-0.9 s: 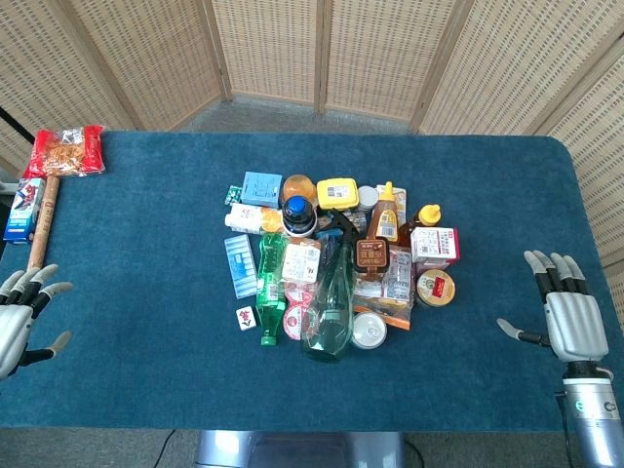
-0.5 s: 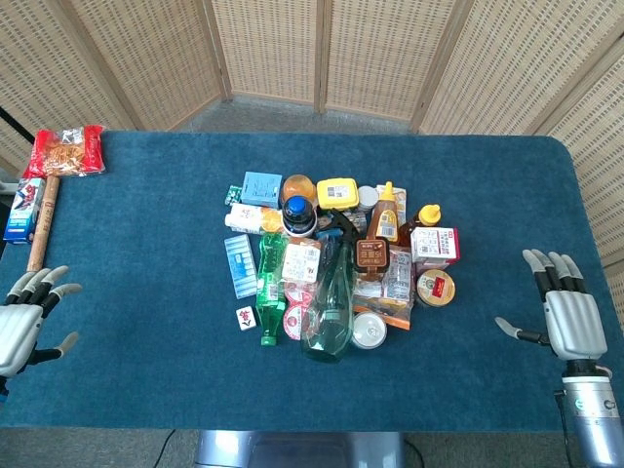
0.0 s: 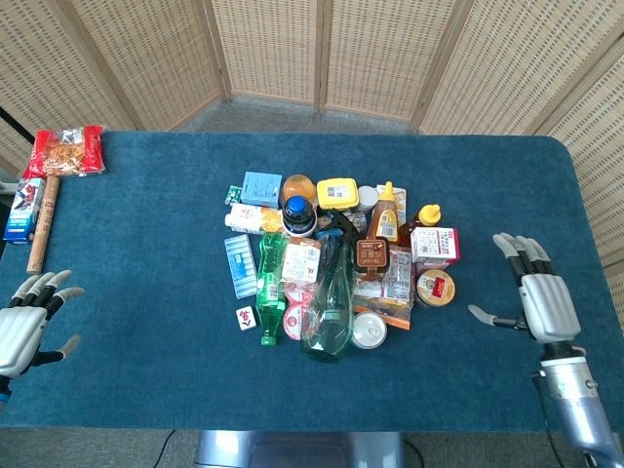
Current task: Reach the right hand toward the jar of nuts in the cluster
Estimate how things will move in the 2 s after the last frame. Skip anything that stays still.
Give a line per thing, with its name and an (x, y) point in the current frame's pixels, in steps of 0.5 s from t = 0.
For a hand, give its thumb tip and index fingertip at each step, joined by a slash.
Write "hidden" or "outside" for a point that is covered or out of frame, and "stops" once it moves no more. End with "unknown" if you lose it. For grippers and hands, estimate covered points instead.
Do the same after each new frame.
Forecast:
left robot hand: (79, 337)/(83, 292) (78, 334)/(83, 289) (74, 334)/(79, 288) (69, 333)/(74, 288) (64, 333)/(68, 288)
right robot hand: (470, 307)/(495, 237) (422, 297)/(436, 224) (390, 294)/(395, 222) (365, 288)/(365, 219) (358, 282)/(356, 216)

